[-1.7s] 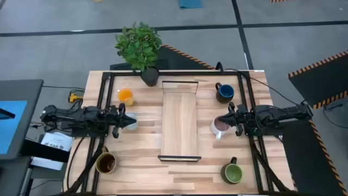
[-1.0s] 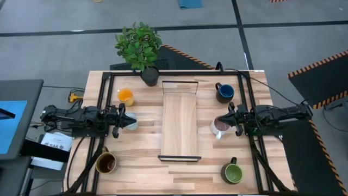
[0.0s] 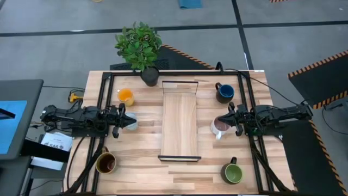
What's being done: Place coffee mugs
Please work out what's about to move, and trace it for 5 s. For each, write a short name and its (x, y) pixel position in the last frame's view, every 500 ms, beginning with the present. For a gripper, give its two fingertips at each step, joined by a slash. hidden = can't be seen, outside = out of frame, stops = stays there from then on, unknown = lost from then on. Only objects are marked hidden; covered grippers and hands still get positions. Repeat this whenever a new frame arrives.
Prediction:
robot's left gripper: (136, 122)/(136, 122) (136, 122)/(136, 122) (136, 122)/(136, 122) (136, 122)/(136, 122) (136, 122)/(136, 122) (136, 122)/(136, 122) (133, 111)/(133, 111) (128, 95)/(131, 98) (132, 97)/(137, 102) (131, 95)/(137, 99) (131, 95)/(137, 99)
robot's right gripper: (218, 119)/(218, 119) (218, 119)/(218, 119) (218, 119)/(218, 119) (218, 119)/(218, 119) (218, 119)/(218, 119) (226, 104)/(226, 104) (232, 82)/(232, 82) (224, 77)/(224, 76) (218, 87)/(221, 86) (220, 105)/(224, 103) (214, 120)/(219, 119)

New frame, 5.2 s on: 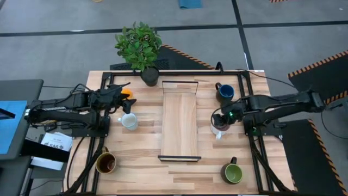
white mug with pink interior: (220, 126) (220, 126) (207, 116) (192, 107) (187, 103) (188, 101) stops
robot's right gripper: (214, 125)/(219, 124) (211, 124)/(217, 125) (204, 114)/(205, 114) (184, 111)/(184, 111) (184, 106)/(185, 106) (184, 105)/(185, 104) (184, 106)/(185, 104) (197, 99)/(199, 97) (204, 108)/(205, 107) (201, 102)/(202, 101) (201, 101)/(202, 100)

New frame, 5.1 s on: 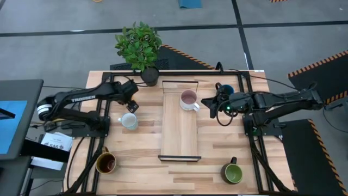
yellow mug: (126, 97) hidden (145, 105) hidden hidden hidden hidden (173, 102) stops
robot's left gripper: (127, 98)/(133, 104) (132, 103)/(132, 103) (147, 111)/(147, 112) (167, 112)/(167, 112) (170, 109)/(170, 109) (170, 108)/(170, 108) (172, 107)/(172, 108) (172, 105)/(172, 109) (172, 99)/(172, 105) (159, 85)/(161, 91) (138, 105)/(140, 110)

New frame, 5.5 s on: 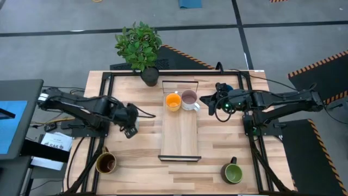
pale blue mug: (129, 121) hidden hidden hidden (166, 125) hidden hidden hidden (172, 120) stops
robot's left gripper: (132, 121)/(135, 126) (133, 123)/(136, 128) (133, 125)/(133, 125) (147, 122)/(147, 122) (163, 130)/(163, 130) (167, 125)/(167, 126) (169, 123)/(167, 125) (169, 121)/(166, 125) (159, 106)/(159, 112) (150, 99)/(152, 104) (149, 98)/(151, 104)
robot's right gripper: (200, 99)/(201, 98) (200, 100)/(202, 98) (200, 100)/(202, 98) (201, 100)/(202, 99) (201, 100)/(202, 99) (201, 101)/(203, 99) (201, 101)/(203, 99) (201, 101)/(203, 99) (201, 100)/(202, 99) (201, 101)/(204, 98) (218, 95)/(225, 92)

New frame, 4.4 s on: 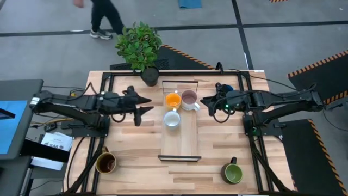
dark mug with blue interior: (225, 93) (225, 93) (225, 93) (226, 97) (224, 108) (207, 127) (193, 119) (190, 118) stops
robot's right gripper: (200, 101)/(203, 99) (216, 94)/(224, 91) (215, 98)/(222, 94) (220, 97)/(221, 96) (224, 122)/(225, 121) (203, 138)/(204, 137) (192, 130)/(193, 129) (187, 128)/(187, 127) (187, 127)/(187, 125) (185, 127)/(188, 122) (194, 125)/(196, 119)

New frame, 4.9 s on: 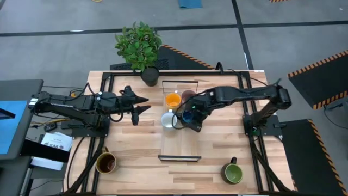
olive mug with brown interior: (107, 162) (107, 162) (107, 162) (107, 162) (107, 162) (107, 162) (109, 159) (129, 145) (158, 139) (165, 140) (165, 142)
robot's left gripper: (149, 100)/(151, 105) (151, 100)/(152, 106) (151, 98)/(153, 104) (135, 132)/(133, 138) (113, 152)/(109, 158) (112, 151)/(109, 158) (112, 159)/(112, 159) (130, 135)/(129, 135) (158, 131)/(158, 131) (163, 132)/(163, 133) (164, 134)/(164, 135)
robot's right gripper: (191, 125)/(193, 119) (209, 133)/(211, 127) (201, 117)/(204, 112) (201, 115)/(203, 110) stops

